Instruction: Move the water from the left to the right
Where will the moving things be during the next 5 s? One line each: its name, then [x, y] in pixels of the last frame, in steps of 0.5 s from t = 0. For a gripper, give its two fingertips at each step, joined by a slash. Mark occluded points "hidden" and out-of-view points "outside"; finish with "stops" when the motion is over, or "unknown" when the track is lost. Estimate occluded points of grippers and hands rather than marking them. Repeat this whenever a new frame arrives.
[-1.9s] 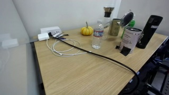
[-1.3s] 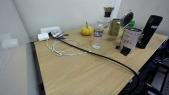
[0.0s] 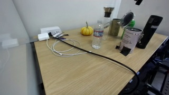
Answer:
clear plastic water bottle: [98, 35] [98, 35] [98, 35] [98, 35] [100, 35] [101, 36] [101, 36] [100, 35] [100, 30] [102, 17] [106, 5]
gripper: [135, 1]/[137, 4] outside/[127, 1] [108, 7]/[110, 11] [99, 13]/[97, 20] [101, 20]/[100, 27] [104, 22]/[102, 29] [103, 27]/[102, 30] [103, 27]/[102, 29] [102, 24]/[101, 26] [104, 9]/[103, 10] outside

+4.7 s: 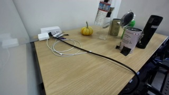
clear plastic water bottle: [103, 9] [108, 1] hidden hidden [147, 1] [154, 3] [158, 7] [154, 12] [149, 19] [147, 25] [146, 27]
gripper: [107, 1]/[106, 2] outside outside outside outside outside outside [160, 7]/[153, 8] [157, 13]/[150, 13] [154, 20]/[148, 20] [152, 22]/[147, 22]

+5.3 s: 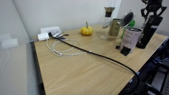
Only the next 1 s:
gripper: [152, 23]/[146, 22] [156, 21]/[142, 21] [159, 14]/[144, 14]

